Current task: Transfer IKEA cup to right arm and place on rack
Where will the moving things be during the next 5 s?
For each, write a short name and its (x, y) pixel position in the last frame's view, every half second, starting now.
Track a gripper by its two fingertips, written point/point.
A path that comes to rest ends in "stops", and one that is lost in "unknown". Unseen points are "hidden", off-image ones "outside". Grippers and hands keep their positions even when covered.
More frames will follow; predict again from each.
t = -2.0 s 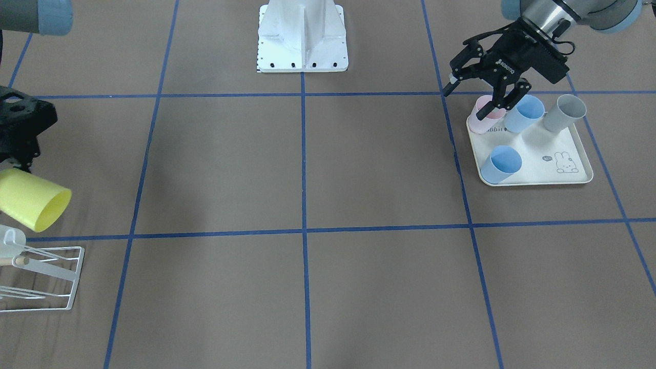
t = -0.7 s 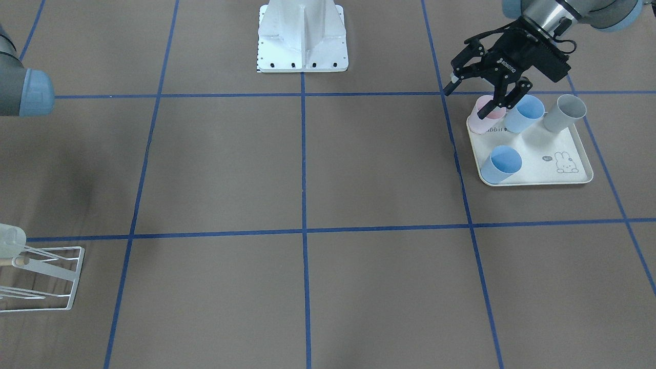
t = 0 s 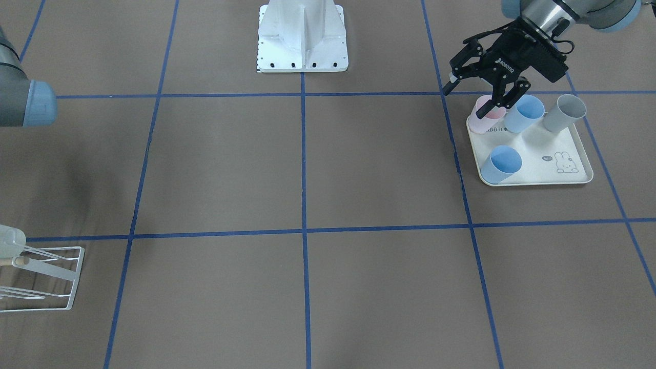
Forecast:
robot's left gripper: (477, 116)/(446, 94) (476, 116)/(445, 95) (475, 117)/(444, 95) (474, 117)/(443, 95) (474, 117)/(443, 95) (473, 116)/(443, 94) (473, 116)/(442, 94) (475, 115)/(444, 94) (503, 120)/(470, 99) (539, 140)/(502, 123) (550, 168)/(512, 156)
robot's right gripper: outside outside outside outside outside outside outside outside outside (60, 190)/(13, 218) (129, 155)/(89, 182)

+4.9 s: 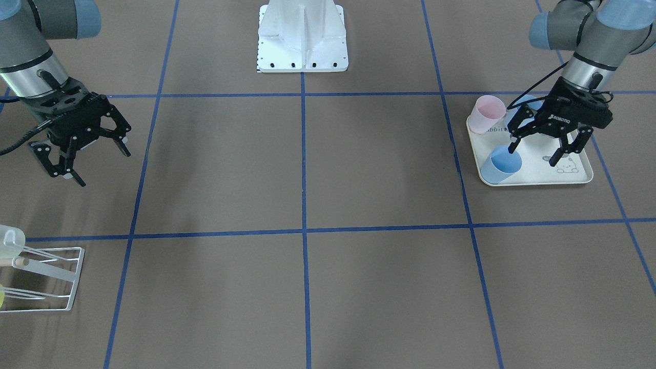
light blue cup: (500, 165) (500, 165) (500, 165) (500, 165) (499, 165) (494, 157) (485, 142) (475, 126) (418, 98) (378, 79) (343, 62)
robot's left gripper: (550, 164)/(511, 152) (550, 181)/(514, 169) (542, 179)/(518, 171) (536, 174)/(516, 166) (525, 171)/(507, 163) (516, 168)/(514, 167) (515, 159)/(515, 159) (499, 133)/(498, 132) (441, 104)/(441, 103) (381, 80)/(381, 79) (353, 67)/(353, 66)
robot's right gripper: (126, 156)/(85, 183) (136, 151)/(98, 178) (137, 151)/(98, 179) (139, 151)/(100, 179) (140, 151)/(101, 178) (140, 151)/(102, 178) (154, 148)/(118, 176) (192, 137)/(161, 167) (251, 114)/(225, 145) (298, 81)/(279, 112) (313, 73)/(295, 101)

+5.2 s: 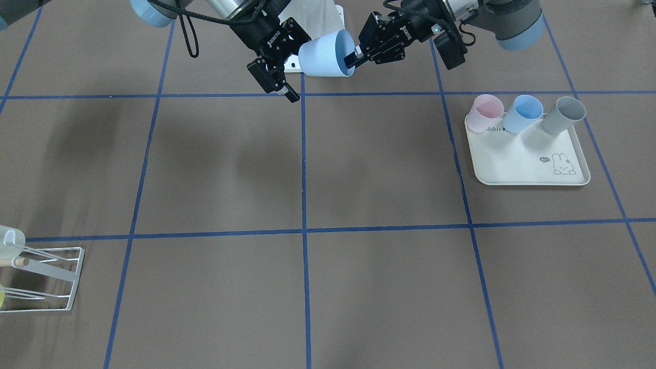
light blue cup: (327, 54) (323, 56) (320, 58) (319, 60) (317, 63) (290, 79) (235, 111) (181, 143) (119, 164) (57, 185) (3, 204)
robot's left gripper: (348, 65)/(347, 65) (343, 69)/(343, 68) (340, 69)/(339, 69) (340, 69)/(339, 68) (346, 71)/(335, 61) (376, 85)/(354, 64) (415, 104)/(392, 86) (421, 106)/(398, 88) (426, 110)/(401, 91) stops
robot's right gripper: (315, 70)/(297, 98) (318, 62)/(300, 90) (319, 57)/(302, 85) (319, 61)/(306, 82) (318, 62)/(305, 82) (303, 72)/(291, 94) (257, 106)/(243, 128) (180, 134)/(160, 156) (56, 157)/(41, 181) outside outside

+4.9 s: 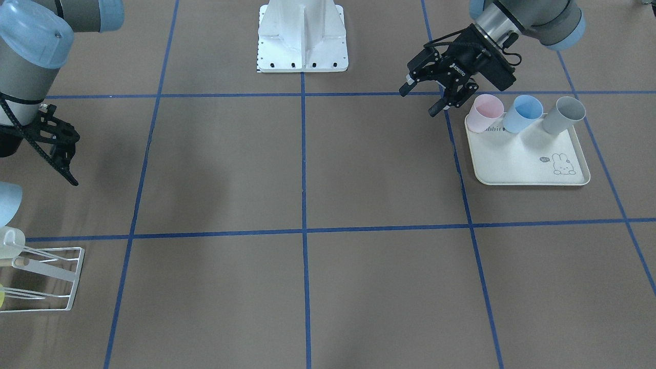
light blue cup: (3, 203) (5, 212) (7, 221) (10, 229) (15, 230) (21, 235) (26, 241) stops
robot's left gripper: (429, 114)/(402, 95) (429, 113)/(402, 94) (428, 113)/(401, 93) (428, 112)/(401, 93) (428, 112)/(401, 93) (428, 112)/(401, 92) (429, 109)/(402, 88) (436, 111)/(409, 90) (493, 124)/(460, 104) (585, 126)/(545, 110) (623, 120)/(582, 107)
robot's right gripper: outside outside outside outside outside outside outside outside (57, 179)/(36, 209) (138, 140)/(109, 171) (168, 127)/(141, 160)

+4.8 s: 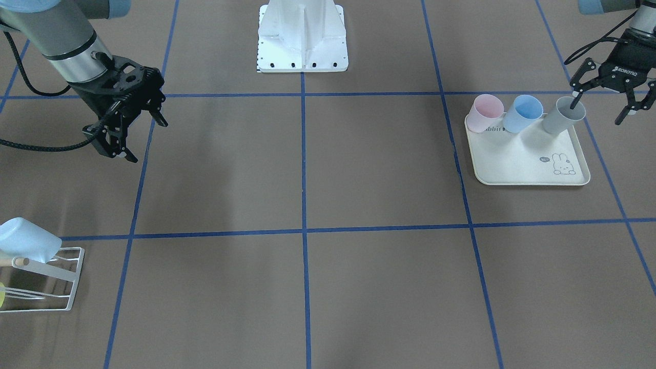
grey cup: (564, 114) (564, 114) (564, 114) (563, 114) (561, 114) (559, 115) (555, 109) (550, 101) (545, 93) (498, 72) (442, 51)
robot's left gripper: (615, 123)/(573, 109) (629, 113)/(590, 101) (626, 115)/(589, 103) (604, 122)/(572, 109) (594, 122)/(574, 115) (582, 119)/(580, 118) (575, 113)/(574, 113) (591, 113)/(590, 112) (578, 98)/(578, 98) (538, 82)/(537, 81) (466, 56)/(466, 56)
robot's right gripper: (162, 127)/(135, 159) (170, 129)/(144, 162) (170, 130)/(144, 163) (169, 131)/(143, 164) (168, 132)/(142, 164) (168, 132)/(142, 164) (168, 132)/(142, 164) (175, 130)/(150, 163) (199, 123)/(179, 157) (229, 113)/(215, 147) (261, 103)/(249, 135)

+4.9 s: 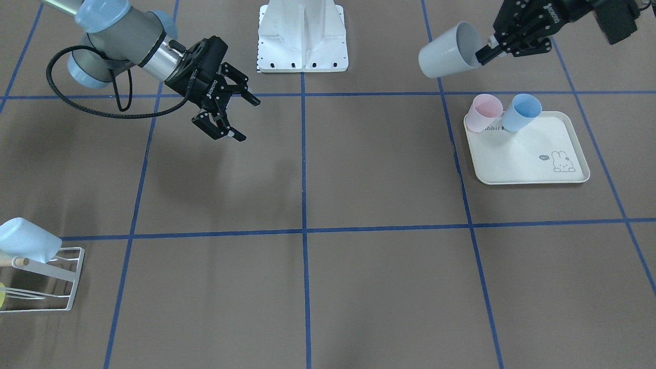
grey cup: (449, 51) (395, 48) (342, 45) (327, 46) (314, 46) (304, 45) (299, 49) (297, 54) stops
robot's left gripper: (477, 59)/(476, 59) (404, 50)/(403, 49) (370, 57)/(369, 57) (350, 58)/(349, 57) (340, 58)/(339, 58) (329, 56)/(328, 56) (322, 58)/(322, 58) (321, 65)/(320, 65) stops
robot's right gripper: (258, 105)/(245, 137) (276, 91)/(265, 123) (283, 77)/(274, 109) (286, 65)/(278, 97) (288, 57)/(281, 90) stops

